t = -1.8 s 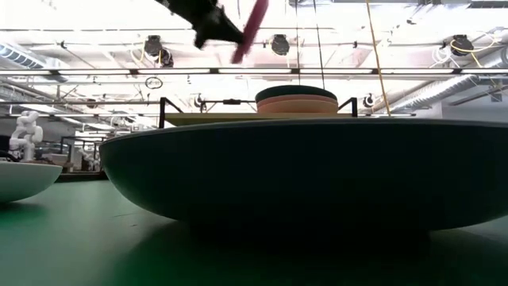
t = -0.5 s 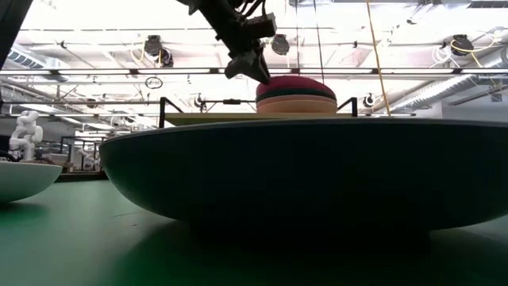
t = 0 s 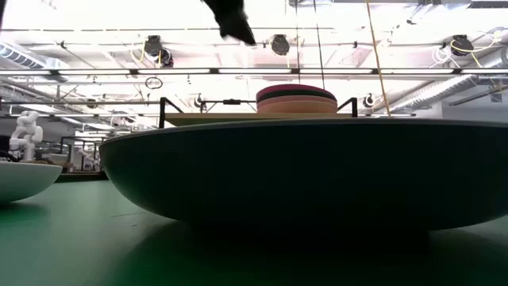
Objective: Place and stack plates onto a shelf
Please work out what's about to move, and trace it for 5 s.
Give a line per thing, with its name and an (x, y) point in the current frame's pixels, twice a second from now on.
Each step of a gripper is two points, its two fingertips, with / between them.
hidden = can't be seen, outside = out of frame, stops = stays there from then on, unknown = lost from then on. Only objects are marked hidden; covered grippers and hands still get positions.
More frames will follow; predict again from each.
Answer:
off-white plate: hidden hidden hidden hidden hidden hidden hidden (313, 34) (252, 30) (216, 66) (218, 85)
robot's left gripper: (253, 37)/(255, 44) (200, 3)/outside outside outside outside outside outside outside outside (150, 6)/outside (152, 7)/outside
robot's right gripper: outside outside (378, 92)/(376, 92) (401, 144)/(401, 139) (400, 176)/(400, 170) (407, 182)/(407, 181) (399, 128)/(399, 128) (327, 19)/(327, 19) (249, 16)/(249, 16) (220, 77)/(220, 77) (226, 94)/(226, 94)

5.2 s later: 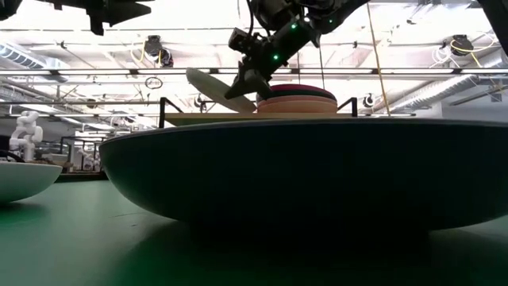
off-white plate: (221, 91) (220, 95) (217, 102) (217, 104) stops
dark green plate: (316, 175) (316, 175) (316, 175) (316, 175) (316, 175) (316, 175) (316, 175) (316, 175) (316, 175) (316, 175) (307, 160)
robot's left gripper: (152, 7)/outside (152, 7)/outside (152, 8)/outside (153, 11)/outside (160, 29)/(164, 17) (164, 56)/(155, 52) (126, 108)/(95, 107) (71, 142)/(37, 138) (127, 109)/(91, 104) (173, 123)/(127, 149) (182, 173)/(136, 205)
robot's right gripper: (228, 97)/(228, 97) (227, 96)/(227, 95) (226, 96)/(226, 93) (223, 63)/(225, 57) outside outside outside outside outside stops

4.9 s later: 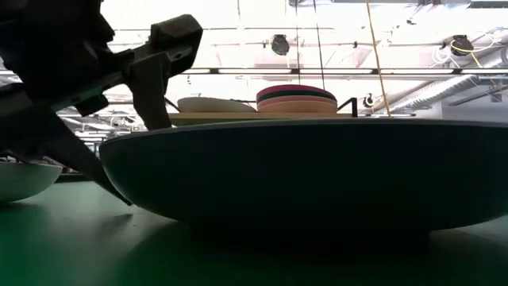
dark green plate: (316, 175) (271, 100) (225, 25) (217, 66) (221, 66) (212, 99) (213, 101) stops
robot's left gripper: (179, 168)/(129, 201) (172, 182)/(169, 184) (187, 49)/(186, 50) (190, 82)/(190, 82) (191, 74)/(191, 75) (183, 99)/(181, 100) (185, 98)/(180, 100) (181, 56)/(177, 61) outside outside outside
robot's right gripper: outside outside outside outside outside outside outside outside (380, 8)/(365, 23) (474, 98)/(460, 110) outside

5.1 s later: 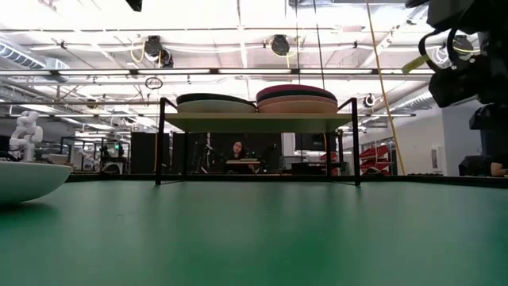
beige plate: hidden hidden hidden hidden hidden hidden (315, 25) (228, 40) (218, 56) (219, 72) (219, 81)
robot's right gripper: outside outside outside outside outside outside (320, 36)/(320, 36) (252, 54)/(252, 54) (247, 75)/(247, 75) (247, 83)/(248, 83) (248, 85)/(248, 86)

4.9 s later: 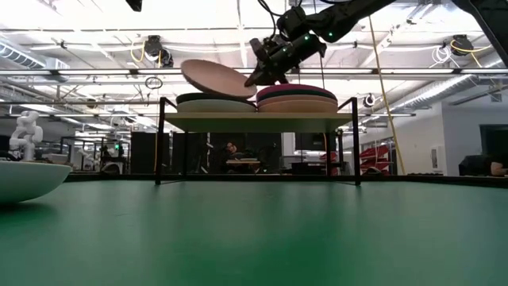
beige plate: (219, 79) (217, 90) (216, 94) (216, 94) (216, 94) (216, 95) (216, 97) stops
robot's left gripper: outside outside outside outside (189, 12)/(192, 6) (213, 75)/(216, 75) (211, 105)/(213, 105) (207, 51)/(209, 49) (118, 42)/(113, 33) outside outside
robot's right gripper: (247, 85)/(247, 85) (244, 79)/(247, 84) outside/(256, 6) outside outside outside outside outside outside outside (328, 3)/(325, 12)

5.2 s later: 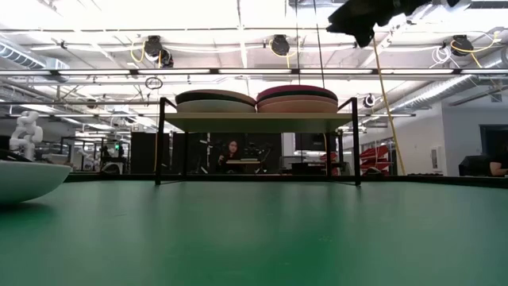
pale green plate: (22, 182) (29, 184) (107, 122) (186, 59) (213, 80) (216, 96) stops
robot's left gripper: outside outside (9, 20)/(8, 19) (186, 30)/(186, 30) (213, 82)/(213, 82) (210, 86)/(208, 88) (213, 89)/(210, 91) (205, 86)/(202, 88) outside outside (115, 12)/(111, 7)
robot's right gripper: (330, 19)/(327, 28) (328, 17)/(325, 26) (325, 9)/(322, 18) outside/(319, 4) (321, 4)/(319, 15) (321, 4)/(319, 14) (321, 2)/(318, 13) (321, 2)/(318, 12) outside (387, 17)/(380, 25) (392, 48)/(385, 54)

